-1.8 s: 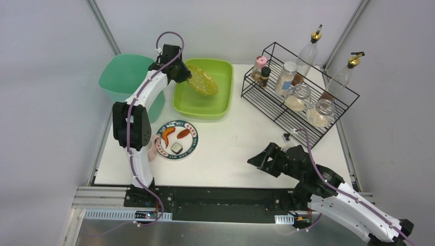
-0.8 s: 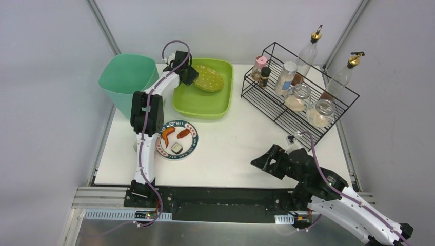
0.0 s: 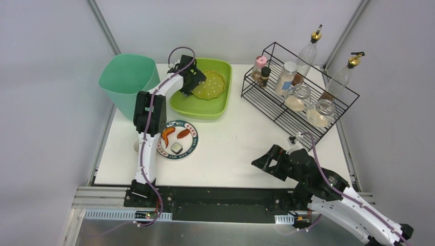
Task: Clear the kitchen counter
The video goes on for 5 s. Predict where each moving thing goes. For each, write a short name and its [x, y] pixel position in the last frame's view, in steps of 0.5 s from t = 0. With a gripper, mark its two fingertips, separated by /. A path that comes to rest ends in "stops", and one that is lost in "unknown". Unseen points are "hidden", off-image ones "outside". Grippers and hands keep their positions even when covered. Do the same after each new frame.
white plate with teal rim: [177, 139] [177, 139] [177, 139] [177, 139] [177, 139] [177, 139] [176, 139] [185, 144] [196, 148] [207, 141] [209, 141]
orange shrimp: [167, 135] [167, 135] [167, 135] [167, 135] [167, 135] [167, 135] [167, 135] [175, 141] [185, 145] [196, 137] [198, 138]
brown chicken piece: [184, 134] [184, 134] [184, 134] [184, 134] [184, 134] [184, 134] [183, 133] [191, 138] [203, 141] [214, 133] [217, 133]
sushi piece: [177, 148] [177, 148] [177, 148] [177, 148] [177, 148] [177, 148] [177, 148] [186, 153] [196, 158] [209, 152] [211, 153]
robot's left gripper: [192, 93]/[203, 81] [187, 89]/[201, 78] [174, 100]/[191, 90] [166, 126]/[183, 116] [161, 134]/[178, 124] [159, 137]/[176, 127] [160, 137]/[177, 128] [161, 138]/[179, 129] [167, 140]/[184, 132] [173, 144]/[187, 136] [179, 144]/[187, 140]
robot's right gripper: [253, 163]/[266, 169] [253, 161]/[268, 168] [237, 157]/[252, 164] [215, 152]/[228, 158] [197, 151]/[203, 154] [190, 149]/[194, 151] [189, 148]/[190, 148] [199, 153]/[199, 153] [211, 158]/[211, 158] [224, 152]/[224, 152] [227, 152]/[227, 152]

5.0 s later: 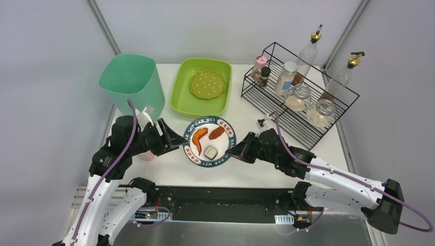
white plate with teal rim: [209, 141] [208, 140] [205, 139] [203, 138] [201, 135] [199, 131] [195, 104] [171, 69] [133, 63] [116, 67] [116, 72]
orange shrimp: [198, 138] [197, 136] [193, 135] [193, 135] [192, 132] [190, 129] [185, 103] [163, 71] [126, 66] [111, 70] [116, 74]
brown chicken piece: [217, 133] [216, 131] [213, 129] [210, 129] [208, 126] [205, 122] [198, 96] [173, 61] [132, 56] [116, 61] [123, 69]
sushi piece: [211, 153] [210, 152] [208, 151] [206, 150] [205, 146] [204, 142] [201, 114] [180, 77] [144, 68] [129, 73] [130, 79]
robot's left gripper: [179, 145]/[187, 140] [180, 146]/[186, 142] [184, 145]/[187, 143] [186, 142]/[187, 141] [187, 141]/[187, 141] [185, 137]/[185, 136] [182, 112]/[182, 112] [160, 77]/[160, 77] [121, 69]/[121, 69] [109, 76]/[109, 75] [105, 82]/[105, 82]
robot's right gripper: [227, 152]/[227, 152] [227, 150]/[227, 150] [224, 149]/[225, 149] [222, 150]/[222, 150] [222, 149]/[222, 150] [223, 143]/[227, 148] [233, 147]/[237, 151] [235, 152]/[239, 156] [234, 156]/[239, 160] [233, 158]/[238, 162] [232, 162]/[237, 166]

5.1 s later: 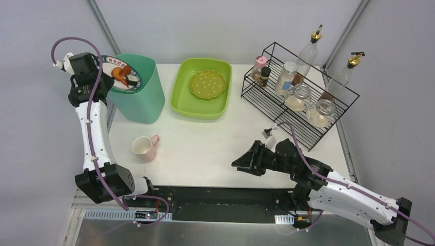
white plate with teal rim: [117, 73] hidden hidden [131, 46] [182, 67] [199, 78] [203, 80] [206, 80] stops
robot's left gripper: [108, 81]/[108, 80] [104, 77]/[105, 77] [106, 60]/[106, 59] [122, 54]/[123, 54] [171, 71]/[171, 71] [188, 81]/[188, 81] [194, 85]/[194, 84] [196, 83]/[199, 81] [197, 91]/[202, 85] [200, 98]/[207, 91] [196, 102]/[205, 94]

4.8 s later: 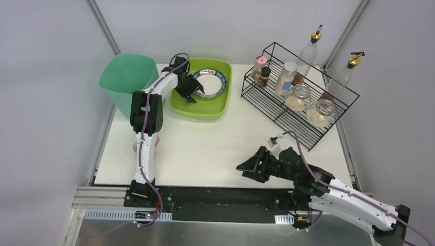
robot's left gripper: [197, 101]/[205, 93] [193, 97]/[203, 89] [197, 92]/[209, 86] [178, 116]/[191, 112] [157, 140]/[172, 135] [144, 145]/[159, 138] [146, 145]/[158, 141] [150, 146]/[159, 143] [154, 146]/[158, 144] stops
robot's right gripper: [237, 168]/[242, 174] [236, 168]/[243, 174] [233, 164]/[242, 169] [229, 160]/[241, 164] [224, 160]/[236, 163] [222, 160]/[235, 163] [221, 161]/[234, 164] [220, 162]/[232, 165] stops

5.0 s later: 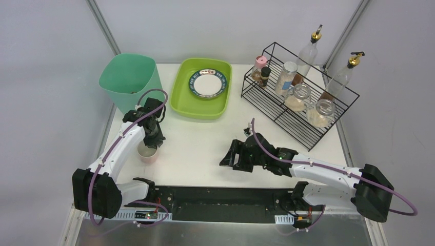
pink mug: [149, 152] [153, 152] [165, 131] [183, 99] [186, 95] [187, 97] stops
robot's left gripper: [157, 146]/[158, 146] [159, 146]/[159, 145] [172, 125]/[173, 125] [190, 93]/[191, 93] [195, 89]/[195, 89] [194, 93]/[195, 93] [195, 99]/[195, 99] [190, 96]/[201, 100] [188, 88]/[206, 93] [180, 91]/[201, 93] [180, 126]/[200, 129]
robot's right gripper: [220, 164]/[232, 167] [221, 164]/[233, 167] [221, 164]/[233, 167] [224, 166]/[236, 169] [228, 168]/[239, 172] [229, 170]/[240, 174] [228, 169]/[240, 174] [230, 169]/[243, 174] [230, 164]/[245, 169] [234, 154]/[250, 157] [237, 143]/[256, 145]

